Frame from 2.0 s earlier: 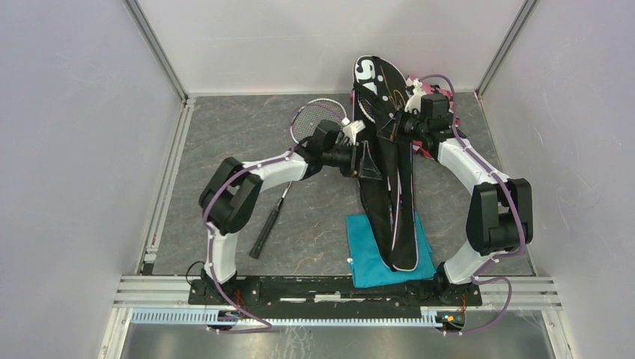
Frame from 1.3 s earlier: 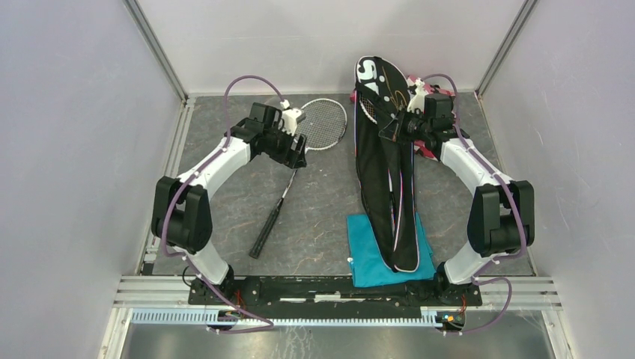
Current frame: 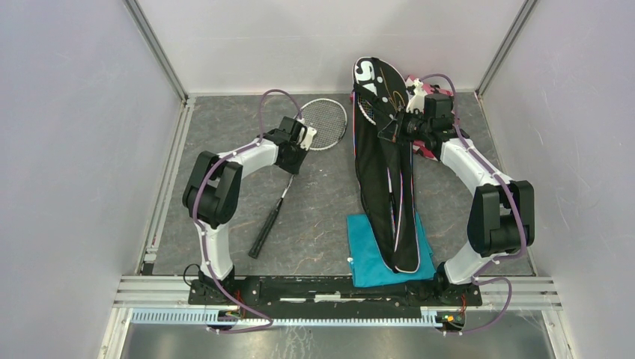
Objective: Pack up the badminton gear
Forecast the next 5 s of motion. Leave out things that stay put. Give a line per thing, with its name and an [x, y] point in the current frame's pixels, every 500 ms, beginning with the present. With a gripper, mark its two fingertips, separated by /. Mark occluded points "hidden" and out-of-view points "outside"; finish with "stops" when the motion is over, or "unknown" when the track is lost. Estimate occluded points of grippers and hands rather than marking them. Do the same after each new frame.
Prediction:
white badminton racket: [296, 172] [276, 163] [277, 158] [287, 161] [295, 163] [299, 162] [297, 162] [295, 162] [302, 169] [312, 162] [328, 156]
black SPORT racket bag: [386, 161] [388, 157] [383, 154] [380, 154] [380, 153] [378, 151] [376, 150] [375, 150] [377, 149] stops
robot's left gripper: [295, 172]/[296, 172] [275, 168]/[275, 168] [271, 160]/[271, 160] [283, 171]/[283, 171] [294, 167]/[294, 167] [295, 168]/[295, 168] [293, 168]/[293, 168] [292, 167]/[292, 167] [308, 168]/[308, 168] [322, 165]/[322, 165] [337, 153]/[337, 153]
robot's right gripper: [380, 134]/[380, 134] [390, 126]/[390, 126] [387, 120]/[387, 120] [381, 121]/[381, 121] [377, 122]/[377, 122] [377, 120]/[377, 120] [379, 118]/[379, 118] [377, 115]/[377, 115] [375, 117]/[375, 117] [372, 119]/[372, 119] [369, 116]/[369, 116]

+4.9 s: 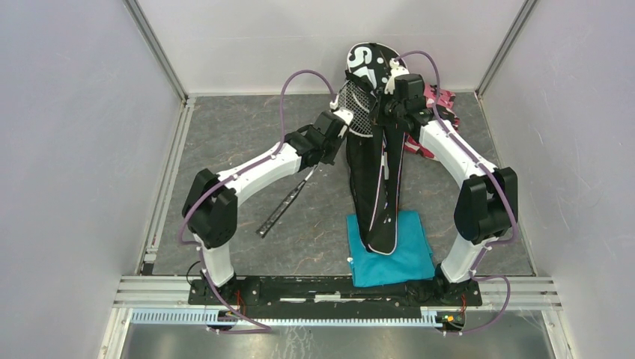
white badminton racket: [322, 155] [351, 161] [369, 166] [370, 168] [371, 164] [374, 155] [376, 152] [379, 152] [381, 154] [378, 153] [371, 151]
robot's left gripper: [329, 153]/[329, 153] [367, 150]/[367, 150] [364, 173]/[377, 178] [366, 191]/[373, 193] [374, 188]/[374, 188] [378, 168]/[378, 168] [380, 167]/[380, 167] [386, 168]/[386, 168] [365, 167]/[378, 168] [339, 135]/[357, 144] [348, 140]/[348, 141]

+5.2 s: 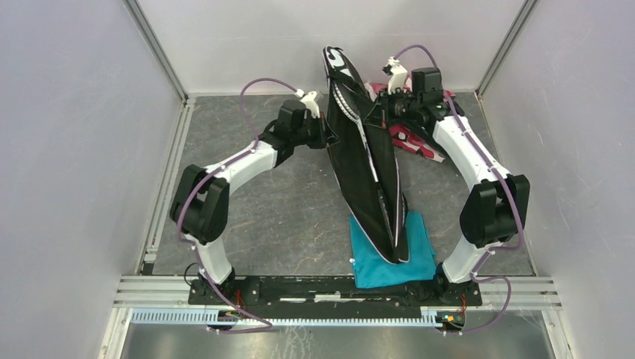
white badminton racket: [368, 151] [323, 159] [324, 166] [323, 168] [322, 169] [322, 168] hidden hidden hidden hidden hidden
black SPORT racket bag: [366, 156] [329, 164] [329, 169] [328, 170] [327, 172] [326, 170] [326, 168] [327, 168] [333, 166] [356, 171] [361, 176]
robot's left gripper: [338, 139]/[338, 139] [311, 137]/[311, 137] [305, 147]/[305, 147] [305, 147]/[305, 147] [304, 148]/[304, 148] [307, 144]/[307, 144] [309, 141]/[309, 141] [309, 141]/[309, 141] [301, 138]/[313, 135] [293, 122]/[309, 139] [295, 140]/[299, 166]
robot's right gripper: [364, 121]/[364, 121] [321, 147]/[330, 136] [322, 167]/[333, 150] [334, 158]/[347, 139] [335, 164]/[339, 158] [328, 166]/[329, 165] [317, 182]/[324, 166] [321, 176]/[328, 163] [338, 160]/[338, 160] [357, 162]/[357, 162] [364, 174]/[364, 174]

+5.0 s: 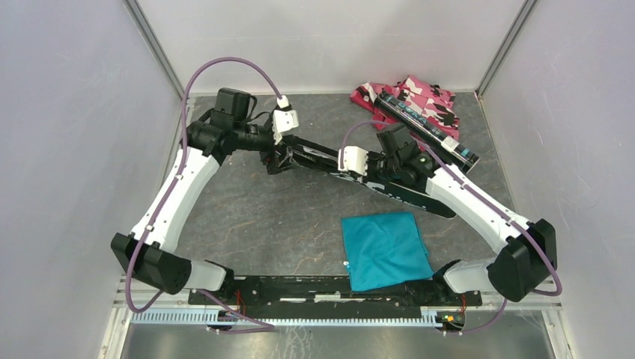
black SPORT racket bag: [361, 176] [363, 177] [361, 179] [364, 179] [368, 177] [372, 174] [375, 174] [383, 178] stops
robot's left gripper: [295, 139]/[300, 165] [297, 149]/[293, 174] [280, 141]/[276, 168] [275, 149]/[268, 174] [281, 158]/[278, 166] [289, 168]/[288, 170] [307, 175]/[307, 177] [313, 173]/[313, 174] stops
robot's right gripper: [364, 173]/[364, 173] [368, 178]/[368, 178] [377, 182]/[377, 182] [384, 182]/[384, 182] [391, 179]/[391, 179] [399, 175]/[400, 168] [370, 161]/[378, 141] [328, 168]/[333, 155] [324, 169]/[329, 160] [328, 163]/[329, 162] [332, 161]/[332, 161]

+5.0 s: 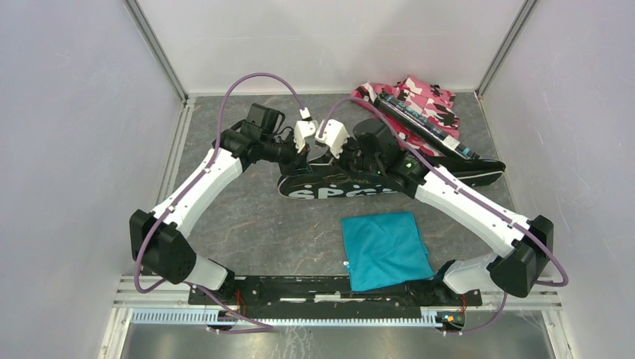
black SPORT racket bag: [383, 178] [380, 176] [369, 171] [359, 171] [350, 170] [343, 167] [339, 166] [340, 166] [342, 168] [342, 168] [335, 167]
robot's left gripper: [311, 169]/[312, 171] [309, 166]/[310, 168] [299, 161]/[299, 163] [286, 160]/[286, 161] [269, 158]/[270, 159] [256, 154]/[256, 155] [247, 154]/[248, 156] [261, 150]/[263, 163] [311, 153]/[310, 172] [331, 169]/[330, 176] [325, 169]/[325, 170]
robot's right gripper: [333, 161]/[333, 161] [352, 160]/[352, 160] [376, 163]/[376, 163] [391, 166]/[391, 166] [401, 168]/[401, 168] [412, 170]/[412, 170] stops

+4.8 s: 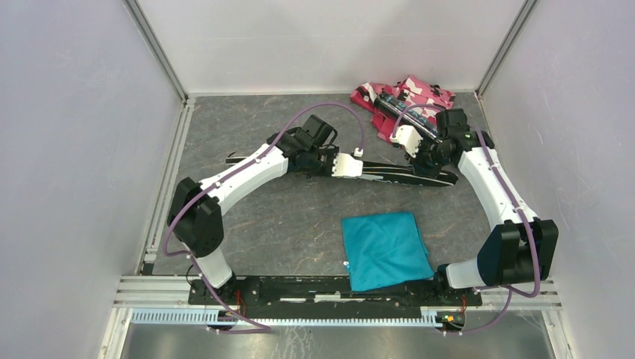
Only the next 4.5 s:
black SPORT racket bag: [340, 168] [323, 165] [313, 164] [310, 166] [309, 168] [331, 166] stops
robot's left gripper: [328, 170]/[328, 171] [312, 166]/[312, 167] [293, 161]/[292, 163] [292, 165]/[292, 166] [293, 167]/[293, 168] [314, 164]/[313, 166] [327, 176]/[326, 178] [323, 173]/[317, 194] [298, 146]/[304, 174] [239, 114]/[266, 122]
robot's right gripper: [415, 171]/[415, 171] [418, 174]/[418, 174] [427, 178]/[427, 178] [427, 184]/[427, 184] [426, 187]/[426, 187] [422, 182]/[434, 159] [416, 171]/[431, 149] [411, 160]/[428, 139] [410, 150]/[429, 130] [419, 129]/[446, 113]

